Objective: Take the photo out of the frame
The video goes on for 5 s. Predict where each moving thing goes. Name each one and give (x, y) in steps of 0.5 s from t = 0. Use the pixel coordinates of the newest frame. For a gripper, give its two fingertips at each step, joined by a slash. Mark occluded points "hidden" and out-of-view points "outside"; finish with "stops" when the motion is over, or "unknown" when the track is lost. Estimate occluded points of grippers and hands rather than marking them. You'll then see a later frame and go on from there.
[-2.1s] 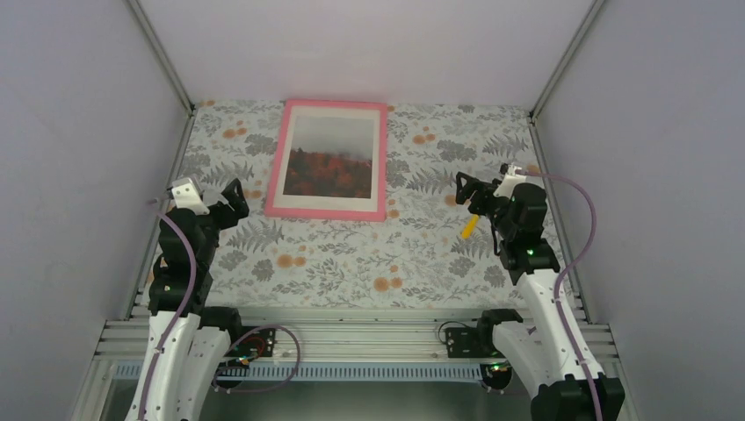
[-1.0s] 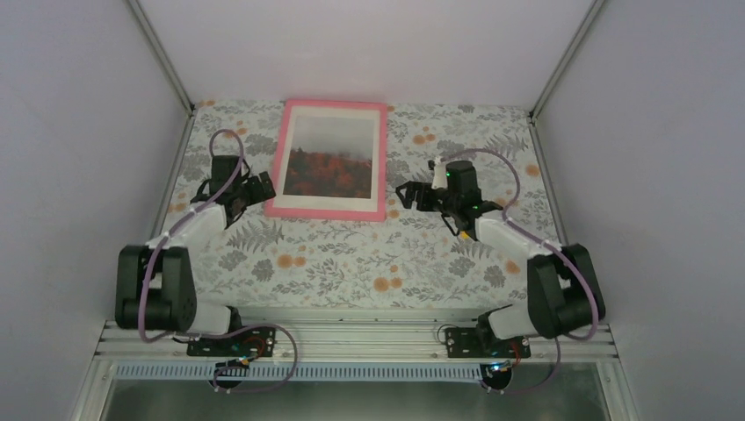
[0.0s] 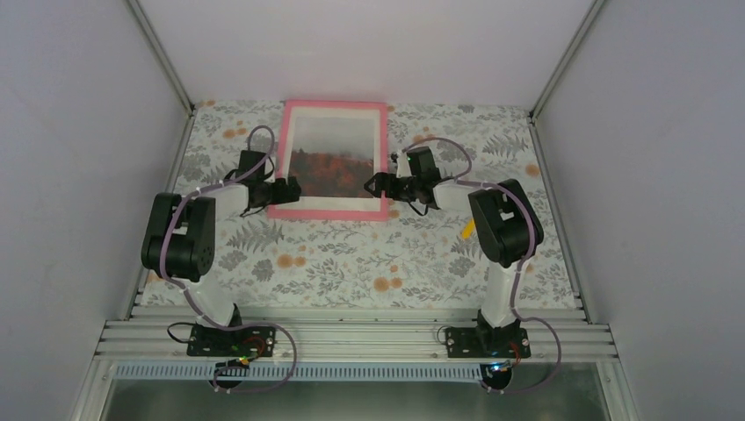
pink picture frame: (332, 158) (344, 175) (357, 191) (357, 191) (356, 191) (352, 189) (349, 187) (346, 186) (347, 186) (358, 185) (362, 185)
robot's left gripper: (271, 195)/(301, 190) (284, 216)/(314, 213) (295, 232)/(326, 232) (325, 221)/(358, 231) (337, 221)/(369, 232) (345, 218)/(375, 227) (362, 212)/(388, 219) (343, 219)/(371, 230) (341, 219)/(369, 241) (364, 231)/(382, 262) (359, 231)/(372, 257)
robot's right gripper: (365, 187)/(386, 191) (380, 205)/(399, 209) (393, 225)/(415, 227) (405, 220)/(427, 224) (392, 228)/(412, 231) (385, 223)/(403, 226) (403, 216)/(421, 220) (392, 209)/(406, 212) (397, 208)/(400, 209) (411, 200)/(414, 200) (414, 200)/(417, 200)

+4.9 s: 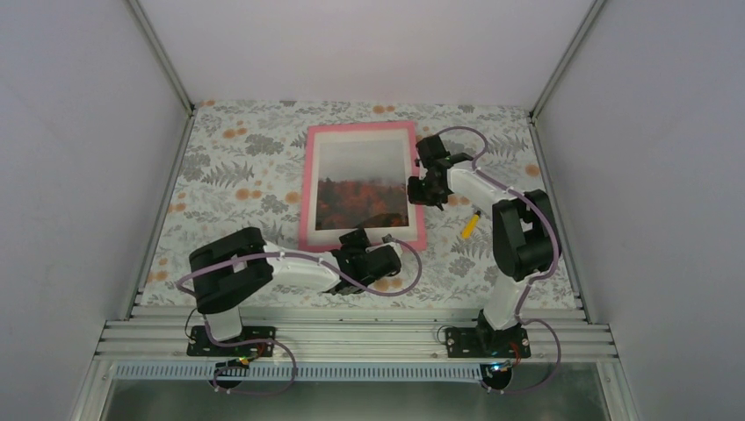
pink picture frame: (362, 185) (360, 184) (354, 180) (341, 167) (317, 141) (300, 142) (307, 159) (322, 171) (325, 180) (329, 186) (335, 194)
robot's left gripper: (360, 231)/(373, 258) (360, 230)/(369, 245) (355, 228)/(363, 240) (354, 219)/(364, 228) (333, 190)/(347, 194) (294, 187)/(302, 185) (305, 198)/(311, 196) (314, 216)/(318, 213) (311, 223)/(314, 219) (312, 227)/(314, 223) (308, 251)/(318, 236)
robot's right gripper: (414, 200)/(417, 200) (413, 198)/(417, 199) (406, 191)/(417, 197) (410, 169)/(425, 175) (417, 164)/(434, 168) (416, 174)/(434, 177) (384, 201)/(397, 207) (374, 204)/(383, 215) (376, 209)/(381, 219) (377, 214)/(379, 219) (382, 212)/(384, 215)

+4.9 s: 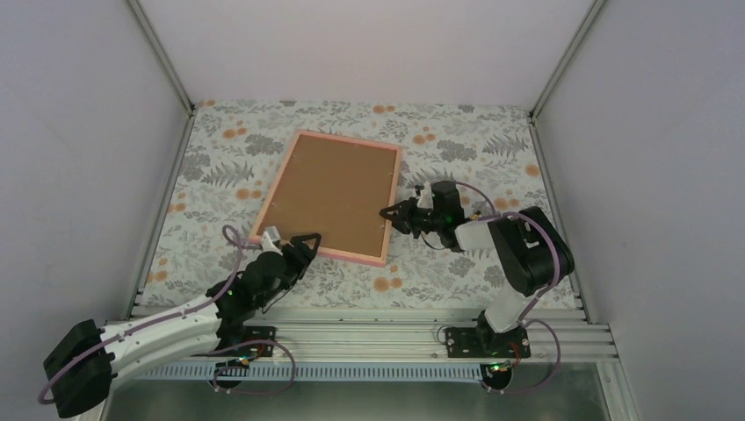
pink picture frame: (333, 194) (349, 195) (352, 201) (357, 207) (357, 207) (362, 207) (367, 206) stops
yellow-handled screwdriver: (474, 221) (474, 221) (474, 221) (474, 221) (474, 221) (474, 221) (474, 221) (435, 209) (385, 208) (365, 214) (361, 215)
robot's left gripper: (310, 249)/(319, 235) (275, 254)/(298, 234) (254, 225)/(288, 212) (273, 221)/(302, 214) (285, 218)/(312, 214) (303, 215)/(330, 212) (303, 219)/(332, 215) (316, 210)/(343, 208) (345, 216)/(362, 214) (351, 203)/(363, 201) (357, 204)/(363, 202)
robot's right gripper: (382, 212)/(383, 216) (398, 208)/(401, 210) (401, 214)/(404, 216) (409, 218)/(418, 221) (439, 206)/(457, 213) (463, 221)/(479, 231) (469, 221)/(470, 222) (436, 205)/(438, 205) (378, 213)/(379, 213) (363, 217)/(364, 217) (359, 221)/(361, 220)

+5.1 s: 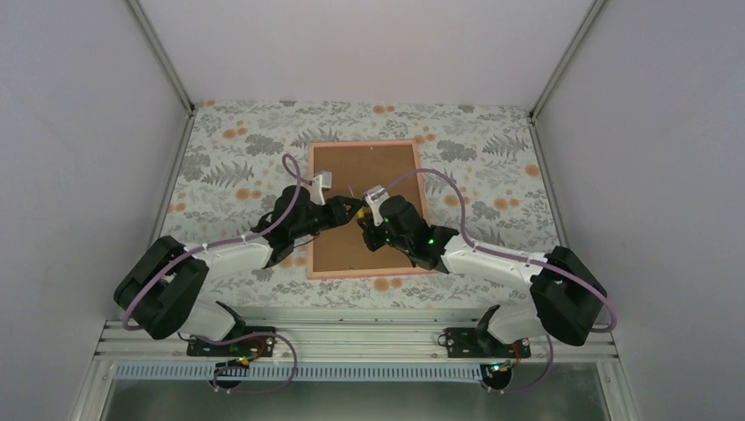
yellow-handled screwdriver: (361, 215) (351, 213) (341, 211) (334, 209) (333, 210) (332, 210) (329, 212) (327, 215) (328, 221) (329, 203) (328, 206)
robot's left gripper: (357, 205)/(362, 203) (356, 205)/(359, 204) (337, 206)/(338, 206) (332, 199)/(333, 200) (331, 199)/(331, 200) (328, 200)/(328, 200) (326, 200)/(326, 200) (324, 206)/(324, 205) (325, 213)/(325, 212) (323, 214)/(324, 211) (320, 212)/(321, 207)
robot's right gripper: (359, 221)/(361, 220) (353, 220)/(359, 216) (348, 224)/(360, 214) (339, 228)/(346, 218) (337, 224)/(340, 219) (334, 223)/(336, 218) (328, 222)/(331, 218) (329, 226)/(331, 224) (333, 231)/(334, 228) (332, 214)/(334, 212) (334, 216)/(336, 213)

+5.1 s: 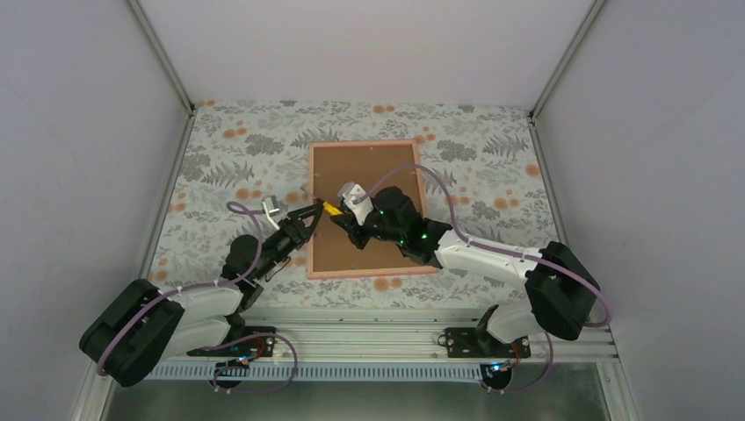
yellow-handled screwdriver: (328, 207) (327, 216) (323, 215) (321, 214) (323, 214) (325, 213) (334, 219) (337, 235) (338, 245) (337, 243) (337, 237)
robot's left gripper: (320, 211)/(322, 205) (325, 207)/(325, 206) (320, 205)/(320, 204) (319, 204)/(319, 202) (320, 204)/(319, 203) (321, 210)/(319, 205) (306, 212)/(318, 205) (295, 241)/(308, 236) (302, 244)/(313, 240) (309, 243)/(314, 242) (309, 243)/(314, 242)
robot's right gripper: (332, 218)/(334, 216) (327, 225)/(329, 222) (326, 227)/(333, 216) (324, 223)/(330, 214) (323, 221)/(327, 215) (327, 219)/(329, 216) (342, 226)/(344, 224) (344, 243)/(346, 241) (342, 250)/(344, 248) (341, 248)/(343, 246) (339, 245)/(341, 243)

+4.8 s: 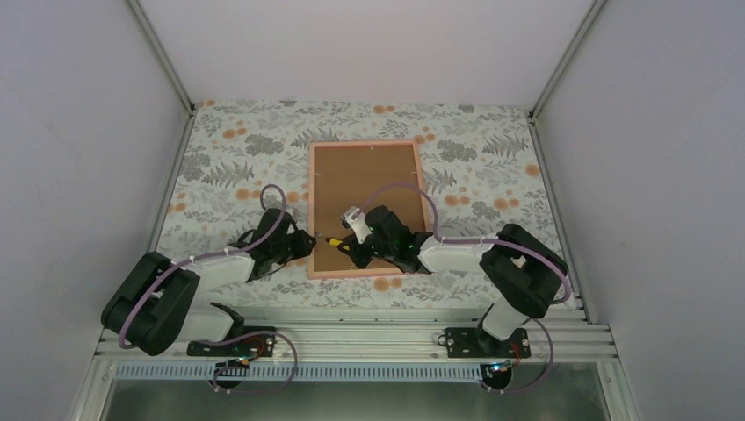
pink picture frame: (369, 206) (368, 208) (369, 214) (369, 214) (369, 214) (369, 214) (369, 214) (369, 214) (366, 224) (368, 230) (368, 231)
yellow-handled screwdriver: (335, 242) (339, 232) (339, 231) (335, 249) (334, 249) (341, 240) (351, 224) (353, 215) (342, 210) (335, 210) (333, 205)
robot's left gripper: (309, 243)/(314, 242) (309, 245)/(314, 243) (308, 251)/(314, 250) (308, 252)/(314, 250) (308, 252)/(314, 250) (307, 252)/(314, 250) (292, 222)/(310, 219) (302, 205)/(315, 204) (307, 210)/(312, 210) (310, 216)/(315, 215) (311, 216)/(316, 216)
robot's right gripper: (340, 246)/(341, 245) (344, 238)/(347, 236) (342, 238)/(344, 237) (338, 254)/(340, 252) (339, 252)/(341, 251) (344, 247)/(346, 246) (357, 226)/(360, 225) (356, 219)/(358, 218) (344, 213)/(346, 212) (337, 215)/(339, 214) (336, 208)/(338, 207)

